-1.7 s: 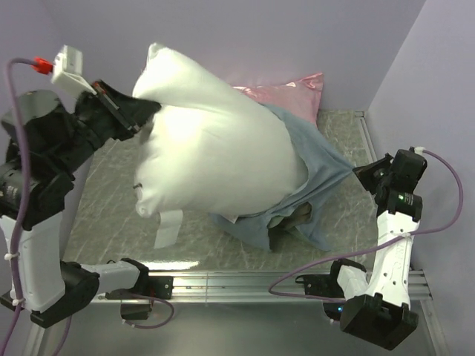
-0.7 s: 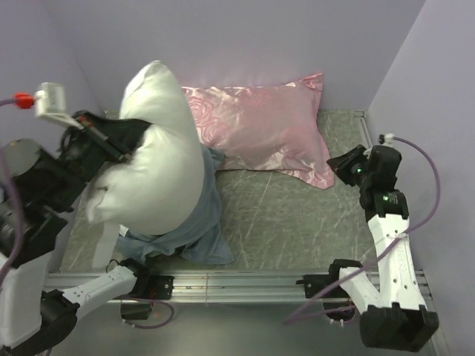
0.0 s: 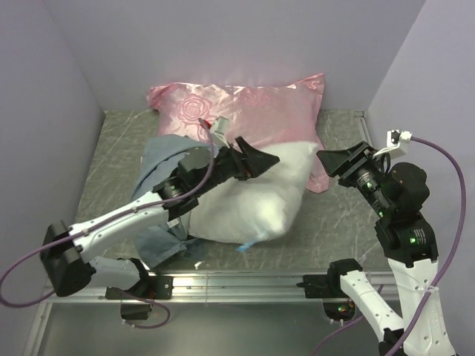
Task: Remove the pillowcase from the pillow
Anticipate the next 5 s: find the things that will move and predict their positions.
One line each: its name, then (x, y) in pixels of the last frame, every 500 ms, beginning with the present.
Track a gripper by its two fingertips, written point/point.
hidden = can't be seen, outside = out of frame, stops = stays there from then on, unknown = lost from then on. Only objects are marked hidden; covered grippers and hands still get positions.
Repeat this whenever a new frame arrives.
white pillow: (236, 197) (249, 217) (254, 225) stops
blue and olive pillowcase: (172, 202) (182, 207) (186, 209) (186, 209) (183, 207) (186, 210) (190, 210) (194, 210) (194, 210) stops
robot's left gripper: (264, 159)/(277, 157) (231, 149)/(250, 143) (168, 177)/(190, 167) (194, 185)/(199, 184) (163, 171)/(163, 171) (232, 185)/(232, 185) (258, 218)/(275, 223) (204, 176)/(225, 173) (179, 190)/(196, 185) (232, 211)/(253, 214) (166, 178)/(190, 170)
robot's right gripper: (318, 150)/(327, 155) (304, 179)/(315, 184) (295, 197)/(308, 201) (298, 198)/(313, 203) (305, 196)/(325, 205) (301, 195)/(320, 205) (296, 195)/(313, 204) (297, 193)/(314, 201) (281, 195)/(299, 200) (278, 195)/(296, 200) (275, 196)/(293, 200)

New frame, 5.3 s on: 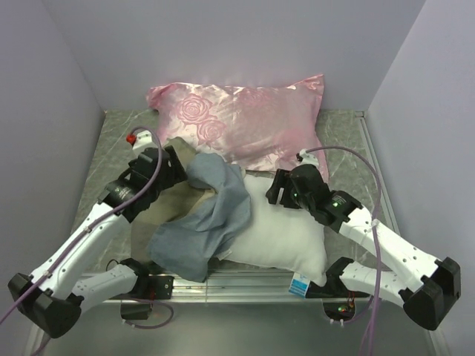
white pillow: (251, 223) (251, 223) (251, 223) (251, 223) (251, 222) (267, 203) (312, 183) (309, 188) (309, 187) (298, 162) (289, 159)
blue and olive pillowcase: (189, 211) (189, 211) (189, 211) (189, 211) (189, 211) (201, 211) (237, 195) (235, 197) (234, 197) (211, 176) (191, 171)
robot's left gripper: (160, 177)/(182, 168) (179, 156)/(182, 155) (146, 159)/(164, 148) (164, 155)/(177, 147) (170, 152)/(170, 152) (144, 151)/(144, 151) (113, 142)/(113, 142) (179, 165)/(193, 154) (202, 165)/(204, 163) (151, 147)/(151, 147) (120, 142)/(120, 142)
robot's right gripper: (267, 194)/(286, 197) (264, 195)/(284, 197) (295, 202)/(316, 212) (300, 201)/(321, 213) (303, 205)/(307, 207) (323, 174)/(323, 174) (363, 149)/(363, 149) (357, 157)/(357, 157) (358, 157)/(358, 157) (369, 130)/(369, 130) (376, 134)/(376, 134)

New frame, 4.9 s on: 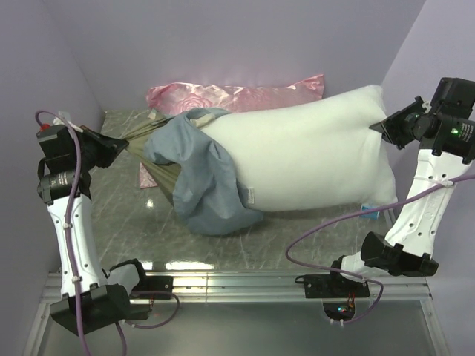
white pillow: (289, 157) (286, 164) (297, 173) (298, 176) (314, 171) (312, 174) (306, 175) (307, 170) (285, 171) (260, 199) (260, 202)
blue and olive pillowcase: (193, 169) (184, 177) (182, 197) (183, 197) (199, 212) (195, 215) (186, 214) (177, 211) (163, 202) (151, 213) (152, 215)
robot's left gripper: (124, 142)/(124, 142) (105, 150)/(105, 150) (94, 155)/(94, 155) (98, 151)/(98, 151) (153, 162)/(167, 150) (221, 195)/(239, 191) (197, 206)/(197, 206) (150, 190)/(150, 190) (127, 176)/(127, 176) (142, 176)/(142, 176) (157, 188)/(157, 188)
robot's right gripper: (375, 128)/(375, 128) (381, 142)/(381, 142) (391, 146)/(391, 146) (389, 148)/(389, 148) (375, 134)/(375, 134) (370, 136)/(370, 136) (365, 133)/(365, 133) (379, 123)/(379, 123) (371, 138)/(371, 138) (311, 153)/(331, 163) (229, 215)/(251, 201)

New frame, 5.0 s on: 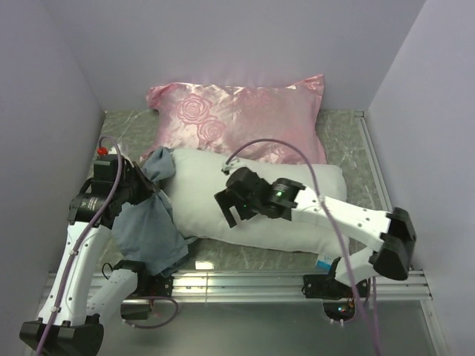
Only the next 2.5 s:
white pillow: (260, 202) (260, 191) (298, 168) (261, 198) (263, 210) (263, 214)
blue and olive pillowcase: (152, 215) (159, 212) (178, 202) (169, 210) (166, 209) (165, 209)
robot's left gripper: (157, 188)/(157, 188) (152, 190)/(152, 190) (145, 197)/(145, 197) (143, 192)/(160, 180) (130, 170)/(150, 156) (131, 167)/(152, 153)
robot's right gripper: (228, 217)/(250, 203) (258, 176)/(258, 176) (311, 148)/(311, 148) (271, 183)/(271, 183) (252, 196)/(277, 194) (251, 178)/(276, 178)

